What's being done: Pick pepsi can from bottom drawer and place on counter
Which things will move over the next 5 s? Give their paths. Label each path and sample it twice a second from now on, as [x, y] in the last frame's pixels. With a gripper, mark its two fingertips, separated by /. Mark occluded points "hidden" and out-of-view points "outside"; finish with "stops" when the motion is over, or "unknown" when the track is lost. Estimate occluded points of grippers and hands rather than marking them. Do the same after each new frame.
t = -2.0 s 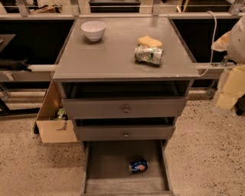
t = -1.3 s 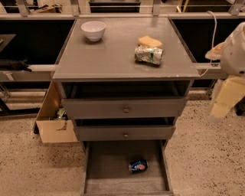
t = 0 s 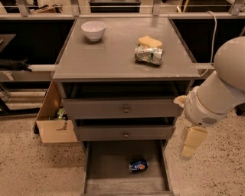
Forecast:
robot gripper: [174, 101]/[185, 159] [165, 114]/[175, 166] [157, 128]/[166, 174] [151, 138]/[159, 178] [149, 139]/[157, 178] [148, 143]/[156, 179] [145, 149]/[152, 182] [142, 151]/[148, 181] [141, 152]/[145, 182] [140, 154]/[143, 180] [137, 160]/[138, 176]

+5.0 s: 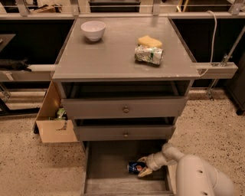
blue pepsi can: [137, 168] [138, 167] [140, 164] [141, 161] [141, 162] [147, 154] [145, 155] [139, 162] [136, 157] [128, 140] [124, 126]
robot gripper: [137, 160]/[138, 176] [138, 160]/[139, 174] [140, 157]/[141, 171] [141, 154]/[143, 169] [141, 154]/[143, 169] [146, 145]/[149, 161] [145, 145]/[150, 164] [138, 151]/[145, 170] [135, 145]/[141, 164] [126, 129]/[132, 148] [123, 115]/[128, 135]

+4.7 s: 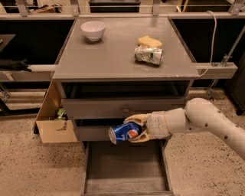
blue pepsi can: [126, 132] [124, 123] [121, 105] [118, 90] [117, 88] [113, 71] [108, 54] [107, 53] [107, 53] stops
robot gripper: [124, 121]/[130, 141] [122, 112]/[127, 132] [120, 95]/[124, 116] [118, 79]/[121, 101] [118, 77]/[120, 99] [115, 60]/[115, 83] [112, 44]/[111, 66] [112, 45]/[108, 64] [113, 46]/[108, 64] [112, 46]/[107, 65] [110, 45]/[106, 66]

